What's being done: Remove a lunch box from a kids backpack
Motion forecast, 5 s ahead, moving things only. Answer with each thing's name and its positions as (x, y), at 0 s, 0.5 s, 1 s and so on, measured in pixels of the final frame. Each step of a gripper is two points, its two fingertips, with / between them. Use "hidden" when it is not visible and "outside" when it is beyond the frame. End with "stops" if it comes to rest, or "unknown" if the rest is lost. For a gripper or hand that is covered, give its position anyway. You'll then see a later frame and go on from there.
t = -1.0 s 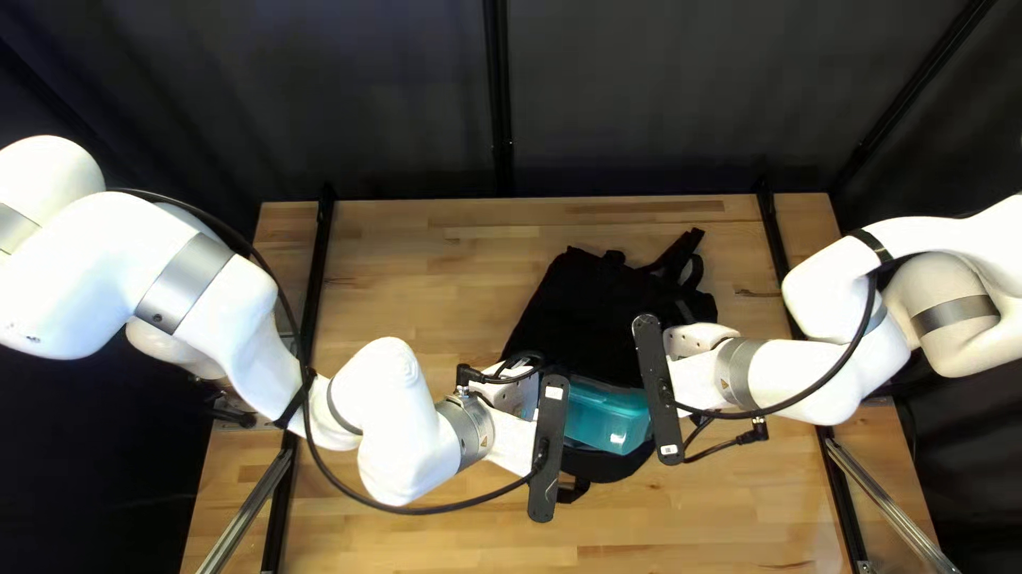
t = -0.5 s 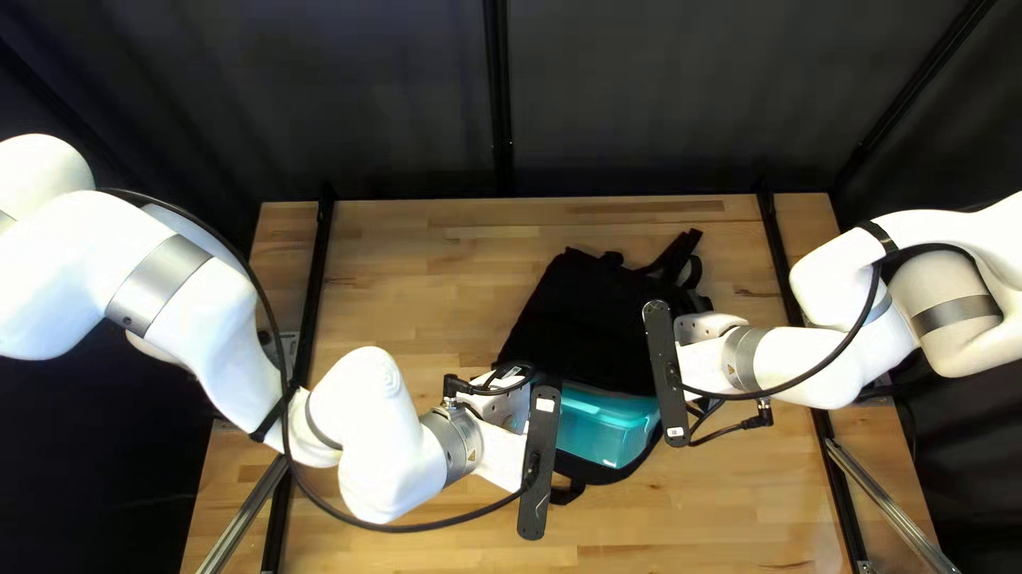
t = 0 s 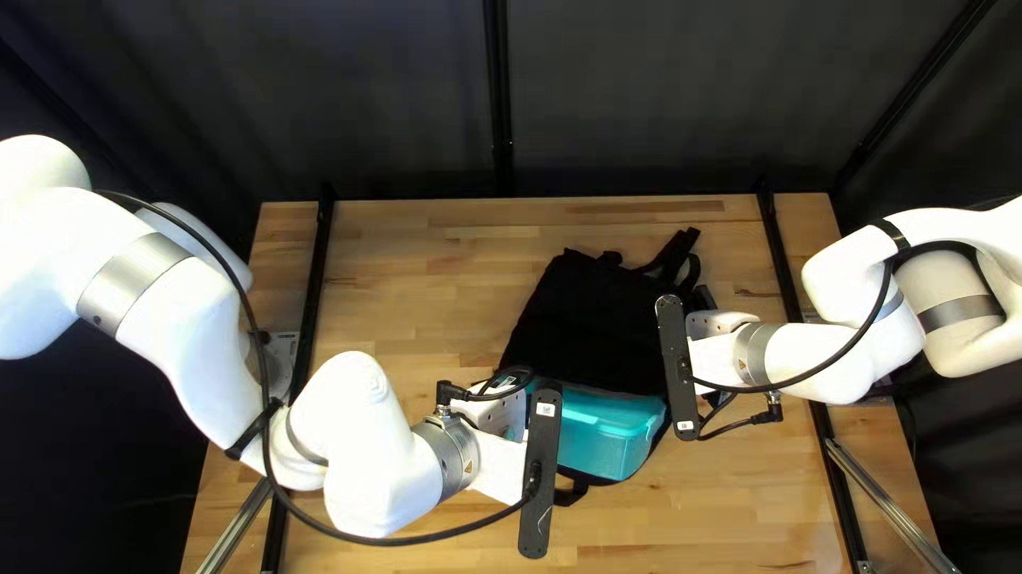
teal lunch box: (584, 427) (562, 438) (539, 448) (514, 455) (470, 435) (439, 365) (418, 305) (412, 281) (418, 292) (425, 303) (426, 308)
robot's left gripper: (534, 406)/(534, 406) (525, 421)/(525, 421) (504, 431)/(504, 431) (479, 446)/(479, 446) (438, 428)/(438, 428) (414, 349)/(414, 349) (389, 280)/(389, 280) (402, 265)/(402, 265) (405, 282)/(405, 282) (412, 303)/(412, 303) (426, 356)/(426, 356)

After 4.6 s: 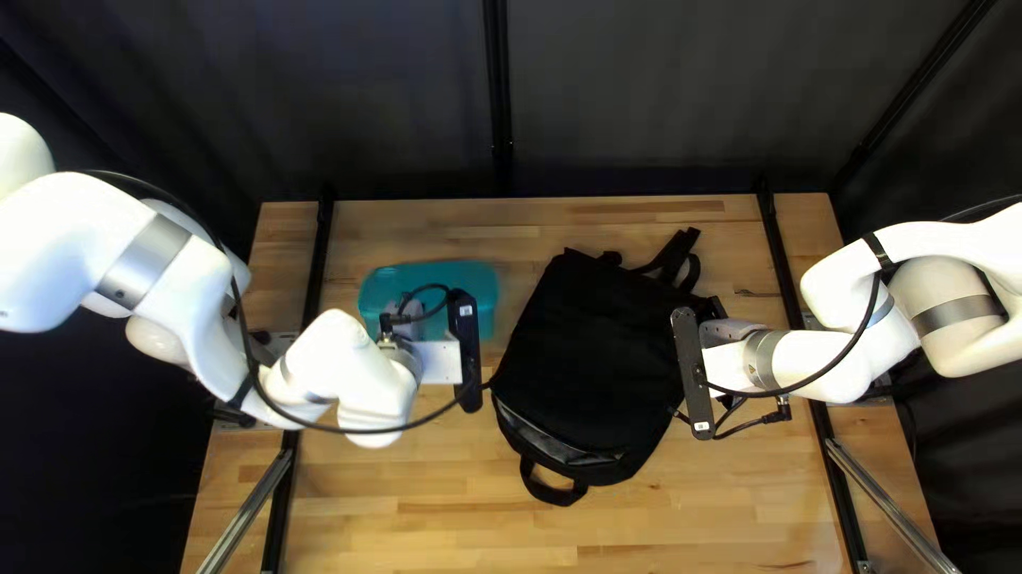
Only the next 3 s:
teal lunch box: (426, 306) (426, 309) (425, 304) (426, 281) (430, 273) stops
robot's left gripper: (416, 312)/(416, 312) (425, 364)/(425, 364) (410, 331)/(410, 331) (417, 313)/(417, 313) (415, 287)/(424, 331) (415, 280)/(425, 331) (416, 260)/(431, 318)

